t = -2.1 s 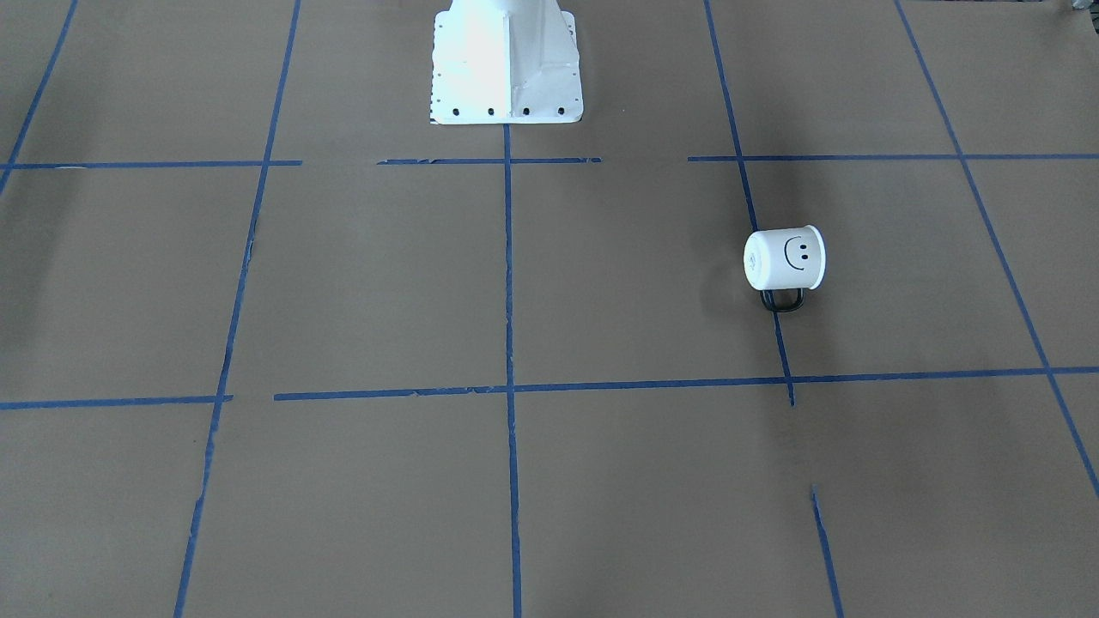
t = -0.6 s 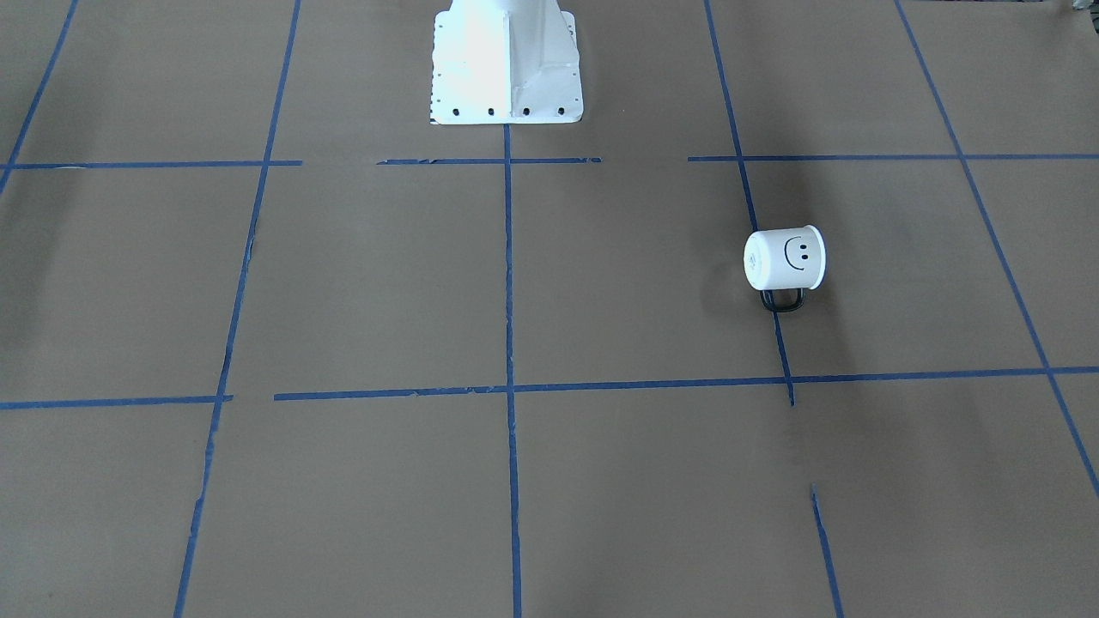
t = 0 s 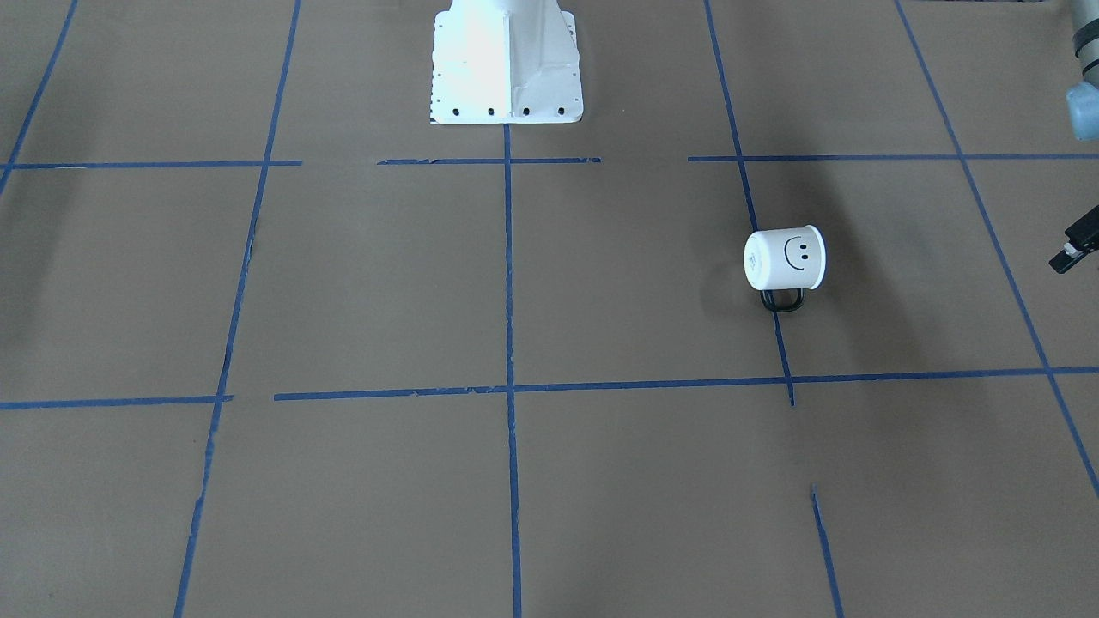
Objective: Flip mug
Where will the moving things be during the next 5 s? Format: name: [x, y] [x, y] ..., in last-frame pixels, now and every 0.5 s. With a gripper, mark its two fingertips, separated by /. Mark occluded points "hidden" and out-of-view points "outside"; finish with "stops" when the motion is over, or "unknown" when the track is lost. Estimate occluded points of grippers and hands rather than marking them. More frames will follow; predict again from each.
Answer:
white smiley mug with black handle: [785, 261] [785, 261] [785, 261] [785, 261] [785, 261] [785, 261] [785, 261] [785, 261] [785, 261] [780, 267] [754, 280]
robot's left gripper: outside/[1055, 269] [1004, 293]/[971, 290] [960, 282]/[943, 275] [899, 275]/[897, 263] [853, 273]/[856, 259] [828, 258]/[831, 241] [816, 251]/[813, 230] [795, 263]/[792, 241] [787, 269]/[783, 249] [783, 263]/[782, 260] [753, 271]/[752, 270]

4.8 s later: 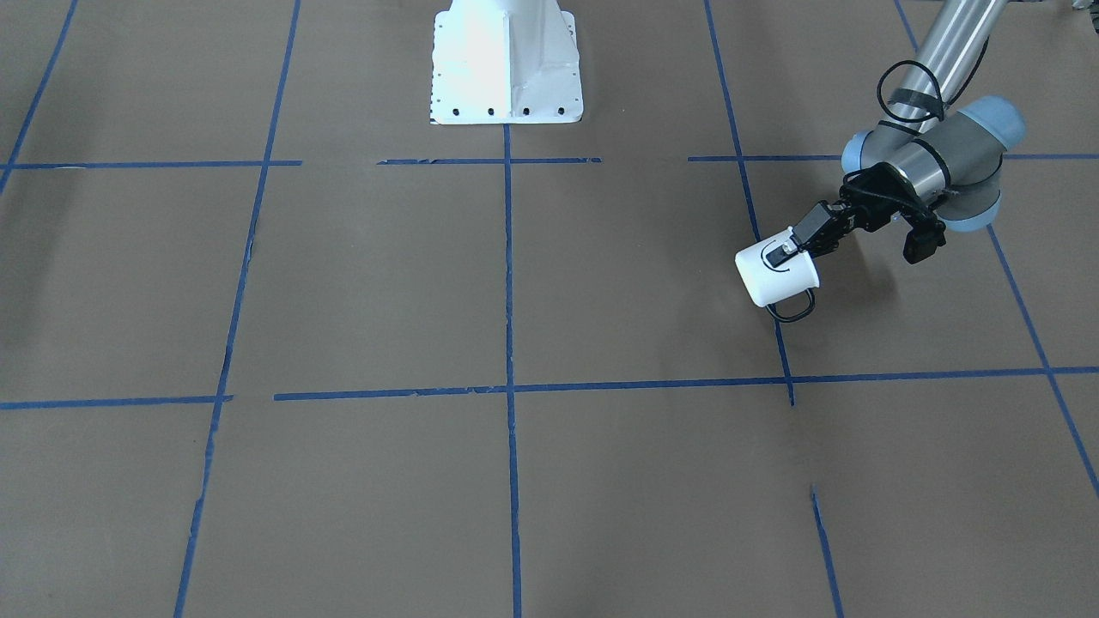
white smiley mug with black handle: [776, 271] [716, 296] [656, 319] [581, 318] [516, 316] [512, 304] stops
robot's left gripper: [769, 266]/[768, 265] [720, 290]/[718, 290] [631, 326]/[629, 326] [541, 330]/[538, 332] [487, 334]/[484, 336] [485, 318]/[482, 320] [487, 320]/[482, 323] [517, 295]/[464, 319] [554, 264]/[489, 290] [700, 273]/[626, 293] [964, 320]/[880, 325]

